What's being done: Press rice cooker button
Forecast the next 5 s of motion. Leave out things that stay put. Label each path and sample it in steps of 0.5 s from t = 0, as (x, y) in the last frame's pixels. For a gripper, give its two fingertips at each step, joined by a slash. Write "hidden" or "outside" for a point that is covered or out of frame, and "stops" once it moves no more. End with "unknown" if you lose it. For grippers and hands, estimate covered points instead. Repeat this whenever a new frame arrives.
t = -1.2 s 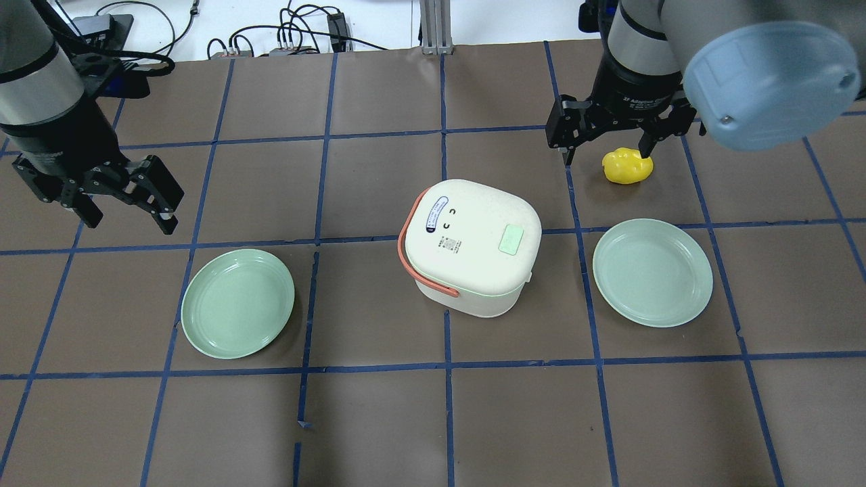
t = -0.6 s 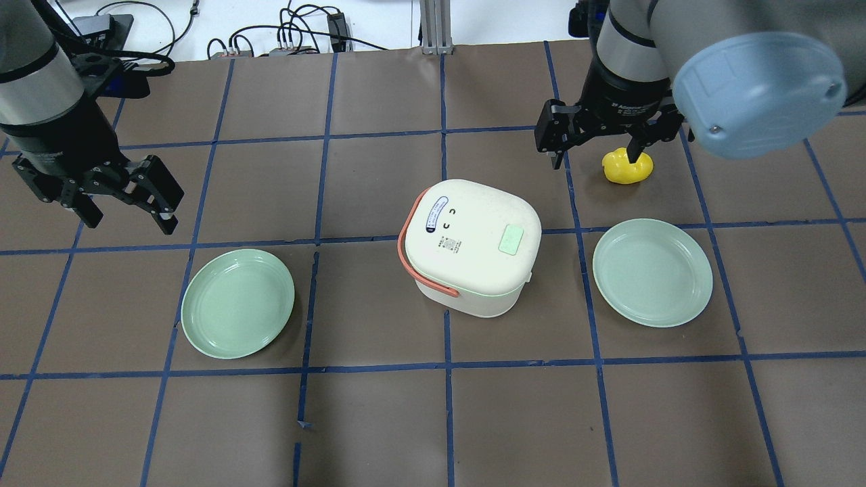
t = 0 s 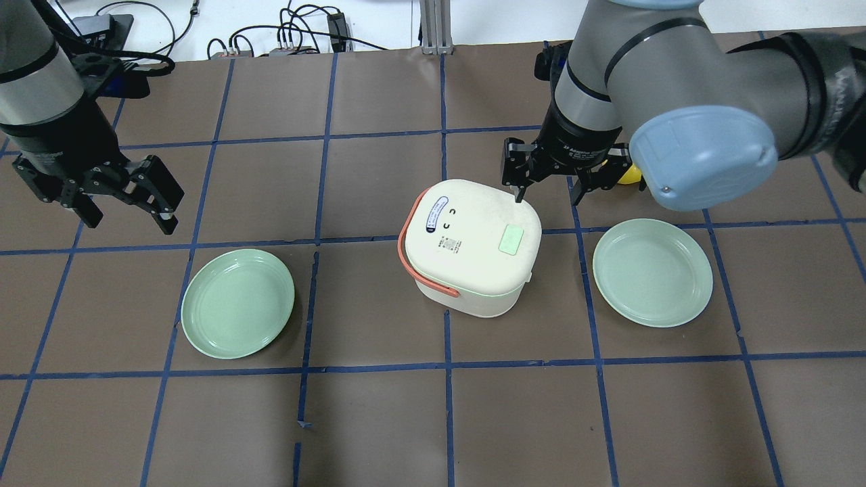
white rice cooker lid: (472, 235) (472, 235) (472, 235) (472, 235) (472, 235) (472, 235) (472, 235) (470, 228) (462, 213) (421, 186) (418, 184)
robot's right gripper: (516, 194)/(574, 198) (514, 219)/(524, 219) (512, 231)/(518, 231) (510, 236)/(517, 237) (511, 239)/(516, 239) (511, 238)/(514, 238) (509, 234)/(513, 234) (514, 224)/(521, 224) (529, 171)/(580, 172) (558, 158)/(627, 154) (558, 158)/(627, 154)

